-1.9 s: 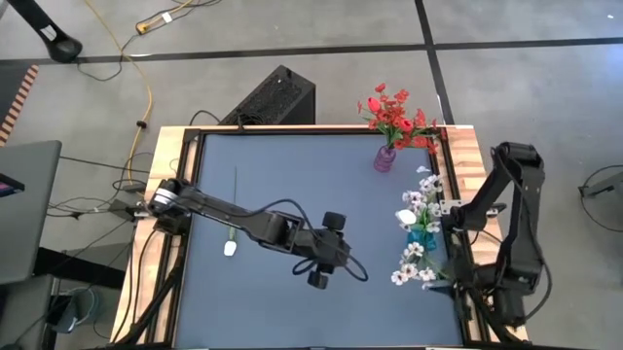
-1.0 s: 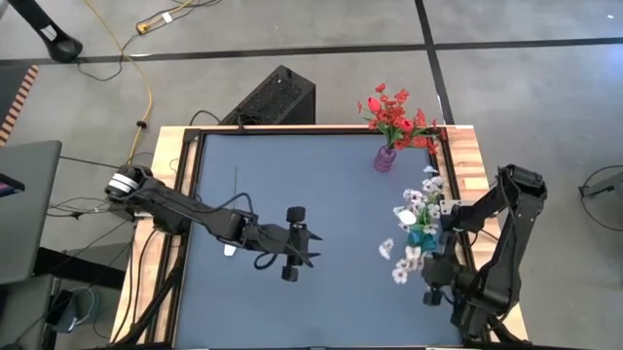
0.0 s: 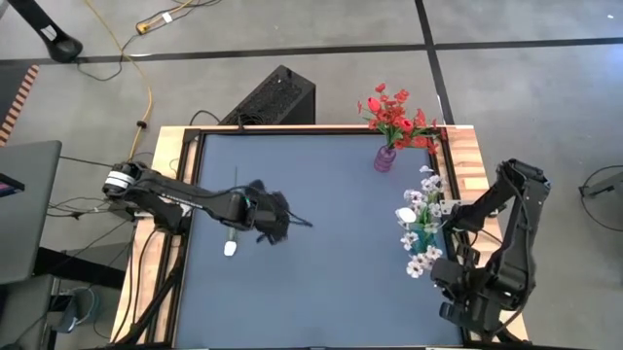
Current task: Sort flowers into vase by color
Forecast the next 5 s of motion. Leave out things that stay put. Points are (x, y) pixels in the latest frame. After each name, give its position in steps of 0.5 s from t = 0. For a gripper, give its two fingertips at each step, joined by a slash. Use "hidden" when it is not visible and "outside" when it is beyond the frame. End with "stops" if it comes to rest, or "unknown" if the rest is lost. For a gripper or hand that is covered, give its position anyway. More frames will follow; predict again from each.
white tulip with green stem: (233, 216) (233, 216) (238, 216) (268, 236) (278, 243) (278, 243) (278, 243) (278, 243) (278, 243) (277, 244) (277, 249)
robot's left gripper: (279, 204)/(284, 214) (233, 199)/(241, 204) (235, 209)/(243, 213) (263, 220)/(264, 221) (289, 244)/(289, 245) (289, 255)/(286, 267) (275, 243)/(273, 255) (273, 238)/(274, 249) (277, 244)/(278, 251) (300, 246)/(300, 246) (280, 239)/(280, 239)
robot's right gripper: (440, 284)/(442, 279) (446, 303)/(447, 296) (445, 307)/(446, 300) (443, 309)/(444, 302) (446, 330)/(448, 324) (445, 339)/(448, 334) (427, 339)/(429, 334) (420, 344)/(422, 339) (411, 340)/(414, 335) (393, 341)/(395, 335) (375, 344)/(376, 337)

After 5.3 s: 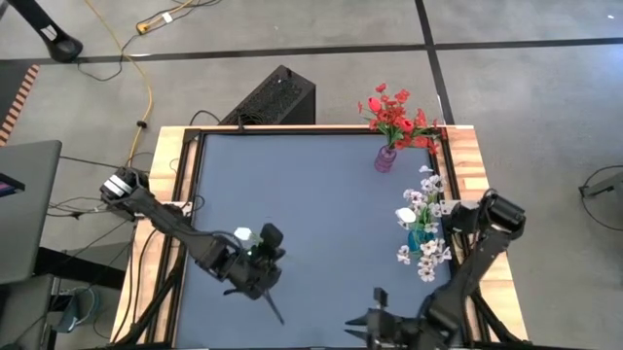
white tulip with green stem: (277, 254) (279, 264) (279, 257) (281, 252) (284, 248) (286, 245) (290, 245) (329, 218) (403, 249) (428, 275) (413, 272)
robot's left gripper: (285, 250)/(285, 250) (287, 266)/(287, 266) (294, 264)/(294, 264) (297, 256)/(297, 256) (299, 254)/(299, 254) (299, 253)/(299, 253) (301, 252)/(298, 254) (285, 248)/(284, 256) (269, 229)/(269, 242) (269, 233)/(269, 245) (274, 230)/(273, 242)
robot's right gripper: (347, 329)/(348, 321) (316, 310)/(317, 303) (308, 280)/(310, 273) (304, 275)/(308, 263) (304, 271)/(308, 261) (305, 268)/(307, 264) (311, 264)/(311, 264) (342, 239)/(342, 239) (402, 248)/(402, 248) (426, 267)/(426, 267) (433, 309)/(433, 309)

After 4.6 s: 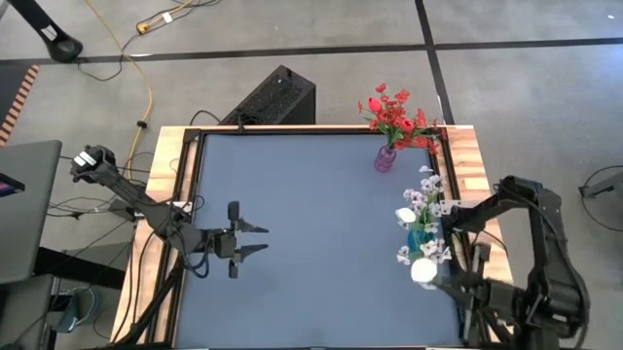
white tulip with green stem: (430, 278) (411, 271) (401, 250) (427, 187) (436, 191) (442, 218) (437, 231) (425, 225) (415, 222) (412, 235) (413, 241)
robot's left gripper: (269, 232)/(269, 245) (275, 231)/(274, 244) (279, 230)/(278, 242) (279, 228)/(279, 240) (279, 224)/(279, 236) (277, 214)/(279, 226) stops
robot's right gripper: (427, 275)/(427, 274) (428, 306)/(428, 305) (398, 260)/(398, 260) (428, 192)/(428, 192) (435, 198)/(435, 198) (442, 225)/(442, 224) (437, 234)/(437, 233) (426, 230)/(426, 230) (422, 228)/(422, 228) (423, 233)/(423, 229) (434, 236)/(433, 229)

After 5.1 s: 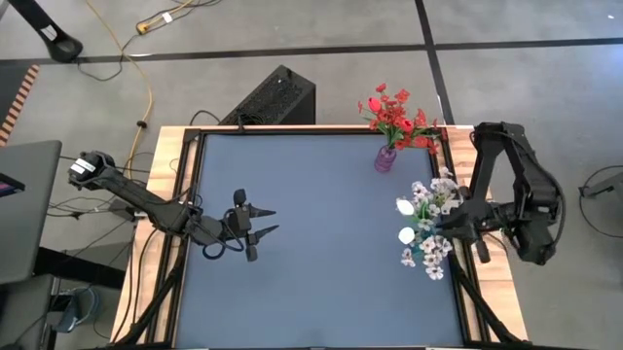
robot's right gripper: (436, 234)/(435, 227) (443, 214)/(441, 207) (442, 227)/(440, 219) (423, 289)/(422, 285) (431, 292)/(431, 292) (451, 285)/(451, 285) (466, 300)/(466, 299) (476, 308)/(475, 308) (455, 299)/(455, 299) (443, 295)/(442, 294) (441, 293)/(440, 292)

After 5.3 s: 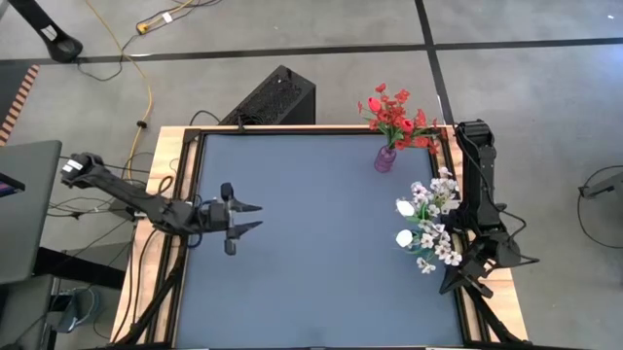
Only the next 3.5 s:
robot's left gripper: (263, 210)/(264, 223) (248, 219)/(247, 231) (247, 219)/(246, 231) (249, 223)/(248, 234) stops

